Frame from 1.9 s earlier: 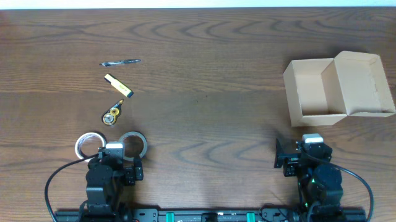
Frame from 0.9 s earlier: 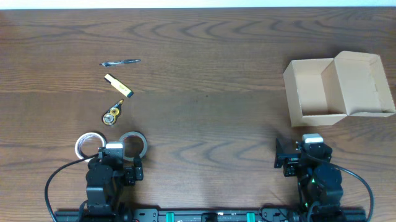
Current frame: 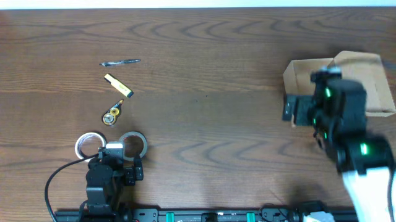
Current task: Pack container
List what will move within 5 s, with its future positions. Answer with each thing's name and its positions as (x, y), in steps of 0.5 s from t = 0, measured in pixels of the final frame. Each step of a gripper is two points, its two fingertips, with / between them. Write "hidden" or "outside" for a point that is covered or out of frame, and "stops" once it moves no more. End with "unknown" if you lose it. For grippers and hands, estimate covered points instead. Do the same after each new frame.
open cardboard box: (338, 88) (338, 88) (338, 88) (338, 88) (340, 97) (307, 71) (241, 56) (214, 65) (206, 77) (205, 81) (205, 81)
robot's right gripper: (286, 95)/(323, 96) (279, 84)/(313, 80) (303, 74)/(337, 82) (293, 83)/(321, 88) (297, 90)/(298, 90) (269, 83)/(269, 83) (204, 92)/(204, 92) (202, 108)/(202, 108) (204, 118)/(204, 118) (205, 126)/(205, 115) (208, 130)/(207, 102)

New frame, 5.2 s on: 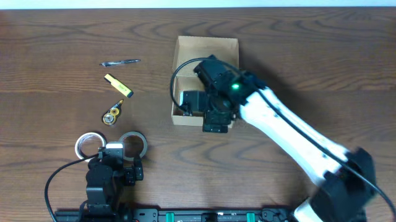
robot's left gripper: (107, 152)/(137, 152) (107, 152)/(137, 152) (107, 152)/(137, 152) (107, 152)/(137, 152) (107, 152)/(137, 152) (107, 152)/(137, 152) (107, 152)/(137, 152) (108, 149)/(138, 149) (72, 154)/(99, 132) (64, 164)/(80, 133) (80, 177)/(70, 147)
robot's right gripper: (208, 126)/(209, 94) (214, 122)/(230, 86) (249, 118)/(277, 89) (264, 144)/(293, 124) (266, 154)/(296, 140) stops

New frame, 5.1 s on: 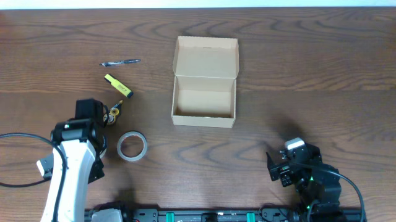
white tape roll: (90, 147) hidden hidden hidden hidden (179, 54) (207, 77) (209, 88) (206, 95) (202, 103) (202, 104)
robot's left gripper: (83, 178)/(71, 150) (100, 176)/(84, 152) (102, 170)/(92, 154) (97, 158)/(96, 157) (90, 105)/(90, 104) (165, 57)/(166, 57) (198, 80)/(199, 80) (194, 99)/(195, 99) (191, 100)/(192, 100) (189, 102)/(194, 99) (153, 91)/(163, 80)

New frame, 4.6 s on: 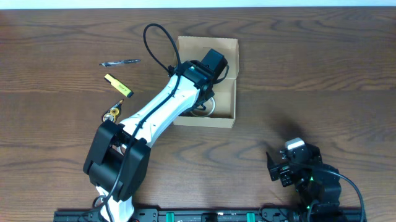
clear grey tape roll: (132, 146) hidden (132, 146) hidden hidden hidden hidden hidden (203, 97) (203, 99) (202, 101)
robot's left gripper: (189, 100)/(195, 96) (141, 101)/(149, 87) (136, 173)/(137, 144) (138, 169)/(137, 143) (140, 164)/(139, 159) (131, 150)/(131, 149) (162, 81)/(162, 81) (192, 98)/(193, 98) (192, 105)/(193, 104) (191, 105)/(196, 101) (136, 96)/(144, 83)

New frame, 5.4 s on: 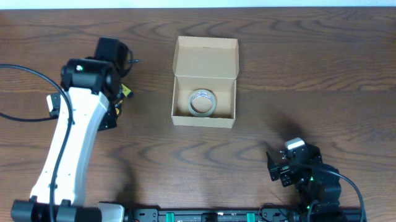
yellow correction tape dispenser: (112, 113) (112, 113) (112, 113) hidden hidden (110, 115) (112, 114) (114, 113) (118, 104) hidden hidden
robot's left gripper: (96, 123)/(88, 91) (110, 114)/(99, 89) (118, 126)/(106, 103) (114, 129)/(101, 107) (117, 127)/(105, 107) (114, 120)/(110, 112) (114, 120)/(109, 112) (119, 119)/(115, 111) (121, 110)/(118, 102) (124, 85)/(122, 76) (155, 68)/(155, 57)

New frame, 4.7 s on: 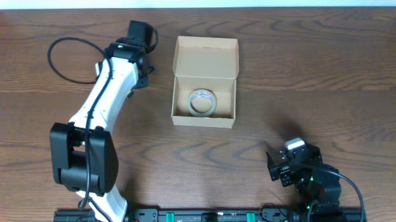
robot's left gripper: (134, 78)/(133, 68) (169, 68)/(171, 58) (199, 91)/(204, 81) (203, 103)/(208, 94) (203, 106)/(209, 96) (203, 107)/(210, 95) (147, 77)/(153, 51) (93, 92)/(99, 63) (103, 93)/(115, 70) (113, 99)/(122, 84) (116, 97)/(122, 87)

